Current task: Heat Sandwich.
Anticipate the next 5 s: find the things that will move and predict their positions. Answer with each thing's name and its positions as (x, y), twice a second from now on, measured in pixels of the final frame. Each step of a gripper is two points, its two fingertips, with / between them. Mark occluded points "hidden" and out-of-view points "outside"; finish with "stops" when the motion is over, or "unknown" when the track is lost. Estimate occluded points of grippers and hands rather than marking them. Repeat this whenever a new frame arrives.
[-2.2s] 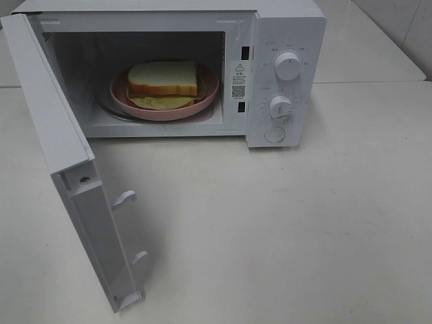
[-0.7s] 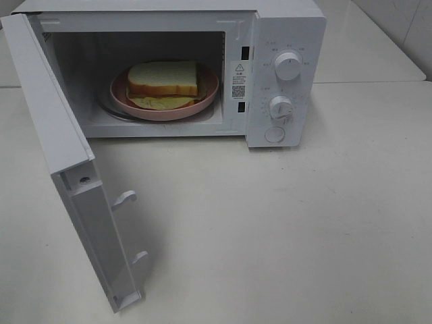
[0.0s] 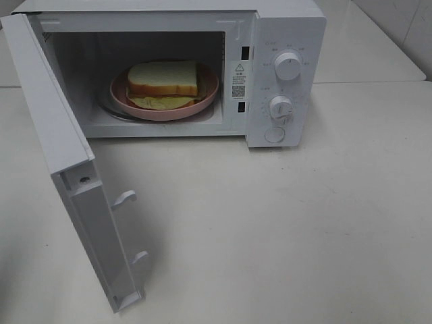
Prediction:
white microwave door: (67, 153) (67, 153) (67, 153) (67, 153) (67, 153) (132, 112) (138, 99) (141, 89) (142, 85) stops
left gripper: outside outside outside outside (19, 99)/(22, 104) (88, 95)/(92, 100) (149, 76)/(154, 80) (194, 62)/(200, 66) (218, 56)/(224, 59) (233, 53)/(239, 56) (218, 60)/(224, 63)

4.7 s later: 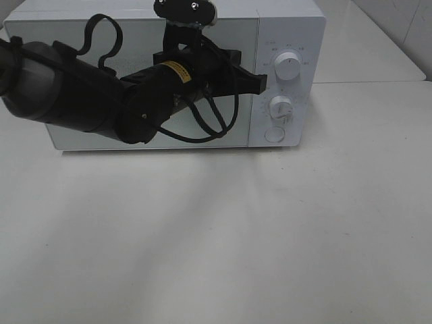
left gripper: (233, 54)/(239, 57) (208, 64)/(214, 67) (183, 74)/(189, 78) (194, 112)/(199, 117) (176, 153)/(179, 160) (105, 170)/(109, 178) (42, 163)/(45, 170) outside outside outside outside

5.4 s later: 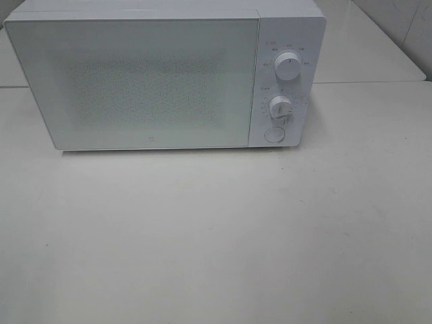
right gripper: outside outside outside outside outside outside (416, 111)/(419, 97) (402, 111)/(405, 99) (409, 91)/(420, 79) (363, 133)/(424, 128) (330, 152)/(391, 148)

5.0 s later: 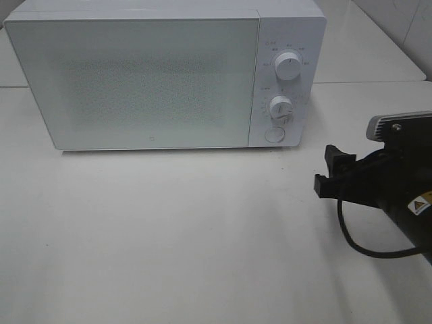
right gripper: (330, 152)/(391, 148) (299, 144)/(358, 144) (300, 142)/(358, 142) (281, 123)/(331, 123) (269, 111)/(314, 111) (260, 107)/(303, 106) (261, 109)/(297, 108) (271, 108)/(291, 108) (271, 108)/(291, 108) (273, 104)/(290, 111) (276, 101)/(287, 115)

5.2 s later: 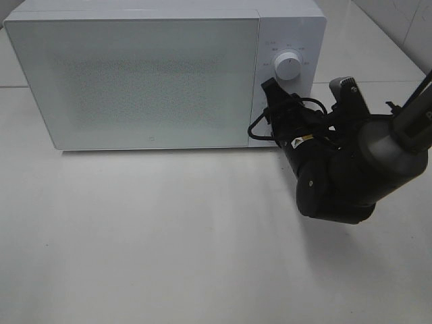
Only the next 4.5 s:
right gripper: (277, 99)/(286, 116) (282, 98)/(280, 117) (283, 98)/(279, 117) (282, 96)/(278, 122) (279, 87)/(273, 141) (279, 91)/(276, 145) (274, 105)/(282, 155) (258, 132)/(276, 154) (264, 170)/(272, 152) (302, 196)/(293, 179)

